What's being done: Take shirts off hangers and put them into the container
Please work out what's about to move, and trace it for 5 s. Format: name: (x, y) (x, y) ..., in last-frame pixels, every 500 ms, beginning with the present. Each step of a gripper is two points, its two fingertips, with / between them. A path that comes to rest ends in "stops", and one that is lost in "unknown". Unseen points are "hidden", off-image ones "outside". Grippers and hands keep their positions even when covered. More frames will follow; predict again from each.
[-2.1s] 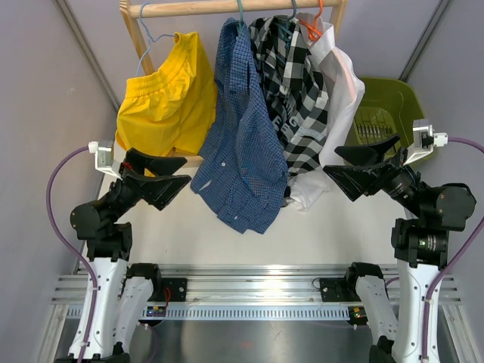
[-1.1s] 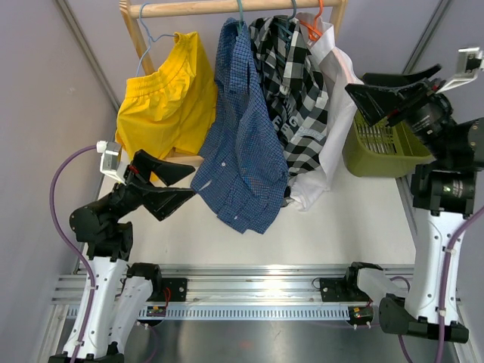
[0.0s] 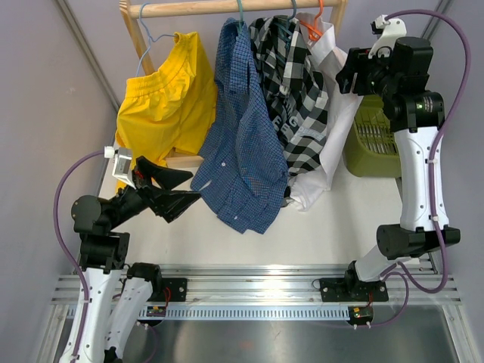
white shirt: (327, 113) (324, 113) (322, 111) (323, 105) (330, 126) (319, 170) (290, 192) (283, 202) (287, 201) (287, 203) (286, 208)
orange hanger: (321, 42) (318, 41) (316, 38) (319, 30) (332, 62) (315, 138) (282, 169) (272, 175) (275, 165) (275, 166) (272, 171)
black and white checkered shirt: (291, 102) (291, 102) (289, 101) (285, 100) (285, 104) (274, 112) (256, 110) (248, 110) stops
gray-blue hanger: (287, 36) (287, 36) (286, 36) (283, 36) (282, 36) (278, 37) (271, 38) stops
robot's left gripper: (192, 173)/(200, 191) (192, 174)/(200, 192) (191, 174)/(200, 193) (190, 176)/(199, 196) (190, 176)/(199, 195) (193, 177)/(200, 194) (202, 180)/(206, 197) (231, 165)/(242, 181) (257, 150)/(275, 166) (269, 144)/(288, 162) (271, 145)/(294, 159)
robot's right gripper: (337, 77)/(360, 74) (325, 90)/(334, 88) (325, 87)/(329, 86) (334, 56)/(338, 55) (353, 112)/(358, 112) (322, 185)/(325, 184) (309, 218)/(311, 216) (305, 221)/(306, 218) (301, 213)/(302, 212) stops

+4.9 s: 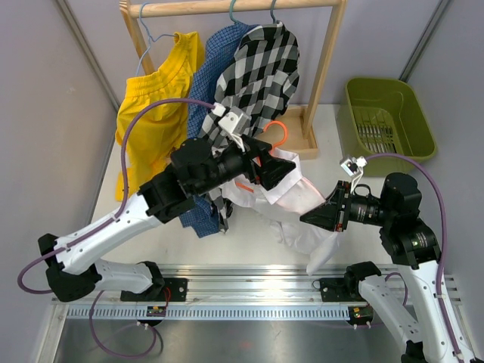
white shirt: (286, 207) (287, 209) (287, 208) (279, 193) (274, 195) (275, 198) (280, 205) (276, 213) stops
orange hanger: (272, 171) (271, 173) (272, 172) (262, 153) (241, 158) (220, 172) (225, 186) (241, 196) (234, 201) (227, 205) (233, 202)
robot's left gripper: (271, 145)/(293, 162) (268, 147)/(285, 155) (278, 148)/(278, 149) (256, 120)/(256, 120) (226, 130)/(227, 130) (203, 145)/(203, 145) (202, 154)/(203, 154) (240, 152)/(240, 152) (194, 144)/(194, 144) (217, 180)/(217, 180) (223, 175)/(223, 176)
robot's right gripper: (300, 217)/(301, 215) (301, 218)/(302, 216) (301, 216)/(302, 214) (302, 217)/(305, 210) (314, 201)/(314, 201) (345, 186)/(345, 186) (314, 184)/(314, 184) (278, 207)/(278, 207) (285, 213)/(299, 211) (283, 200)/(301, 191) (274, 215)/(288, 203)

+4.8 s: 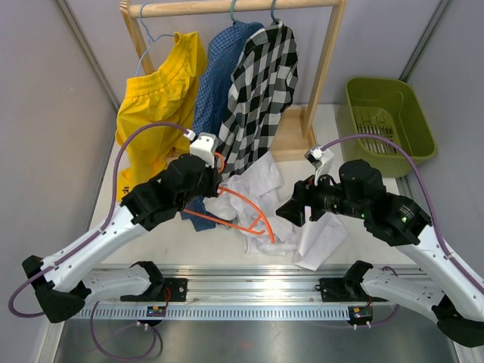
orange hanger: (231, 203) (238, 197) (246, 191) (241, 194) (258, 180) (311, 147) (328, 118) (310, 80) (308, 54) (318, 44) (319, 43)
robot's left gripper: (220, 176)/(220, 176) (228, 169)/(229, 169) (239, 165)/(239, 166) (225, 158)/(254, 166) (163, 150)/(187, 160) (161, 162)/(184, 171) (174, 170)/(199, 177) (179, 175)/(203, 182) stops
robot's right gripper: (277, 211)/(292, 199) (265, 222)/(278, 210) (265, 215)/(267, 214) (264, 217)/(267, 215) (287, 219)/(289, 216) (369, 193)/(372, 191) (332, 165)/(336, 164) (321, 116)/(325, 115) (313, 90)/(317, 90) (328, 73)/(332, 73) (323, 86)/(327, 86)

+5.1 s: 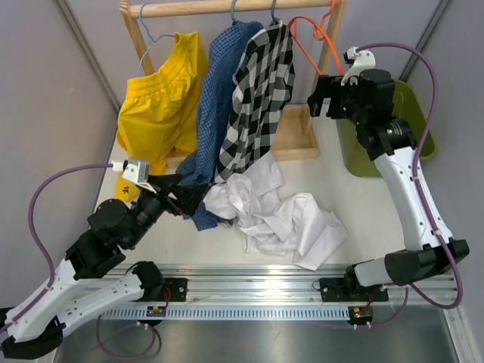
white shirt: (275, 214) (275, 214) (274, 214) (273, 214) (276, 212) (287, 209) (296, 206) (296, 203) (294, 191) (305, 197) (356, 177)
orange hanger: (318, 44) (317, 50) (311, 51) (321, 49) (322, 47) (325, 46) stops
black and white checkered shirt: (253, 108) (253, 108) (253, 108) (253, 108) (254, 111) (256, 117) (258, 123) stops
robot's left gripper: (183, 175)/(207, 182) (185, 175)/(209, 183) (187, 176)/(210, 183) (186, 176)/(209, 183) (185, 177)/(207, 184) (199, 180)/(221, 188) (191, 182)/(212, 190) (190, 183)/(212, 191) (189, 184)/(211, 192) (191, 185)/(213, 192) (198, 185)/(219, 193)
robot's right gripper: (310, 100)/(337, 98) (268, 205)/(292, 197) (287, 220)/(313, 223) (296, 226)/(298, 227) (323, 210)/(323, 210) (311, 164)/(311, 164) (280, 191)/(298, 191) (280, 211)/(305, 216) (281, 193)/(281, 193) (300, 203)/(301, 204) (356, 169)/(357, 170)

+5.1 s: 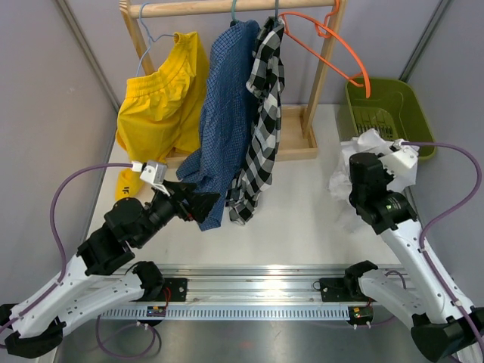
white shirt: (369, 171) (410, 141) (413, 94) (397, 94) (385, 127) stops
robot's left gripper: (197, 184)/(219, 193) (196, 185)/(217, 193) (194, 185)/(216, 194) (191, 184)/(213, 193) (186, 187)/(208, 196) (184, 188)/(206, 196) (187, 187)/(209, 196) (188, 187)/(210, 196) (188, 188)/(210, 196) (184, 188)/(206, 197) (181, 188)/(202, 198)
robot's right gripper: (368, 169)/(370, 170) (411, 124)/(412, 125) (438, 38)/(439, 39) (401, 76)/(402, 77) (374, 137)/(375, 137) (372, 112)/(390, 128) (410, 75)/(435, 100) (326, 91)/(353, 92) (266, 100)/(288, 92) (243, 101)/(275, 93) (250, 111)/(281, 99)

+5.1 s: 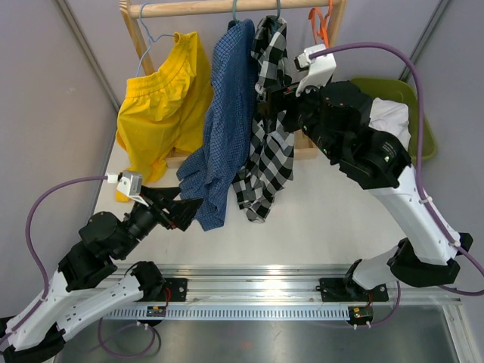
black and white checkered shirt: (267, 124) (268, 124) (269, 124) (269, 124) (270, 123) (273, 121) (283, 112) (284, 155) (284, 202) (282, 206) (280, 209)
gray-blue hanger: (274, 38) (274, 38) (274, 38) (274, 38) (274, 38) (275, 37) (277, 28) (280, 105) (281, 186) (276, 185) (273, 186)
robot's left gripper: (181, 188)/(202, 197) (181, 189)/(202, 198) (179, 189)/(199, 199) (181, 189)/(202, 198) (181, 189)/(202, 198) (181, 189)/(202, 198) (186, 189)/(208, 197) (201, 185)/(221, 196) (246, 178)/(262, 192) (269, 175)/(284, 190) (274, 166)/(291, 183)
robot's right gripper: (259, 104)/(292, 93) (255, 101)/(286, 90) (273, 93)/(307, 83) (278, 90)/(308, 82) (282, 87)/(297, 84) (288, 82)/(291, 82) (293, 64)/(297, 63) (326, 158)/(329, 157) (304, 225)/(307, 224) (298, 226)/(299, 225) (297, 226)/(299, 225)

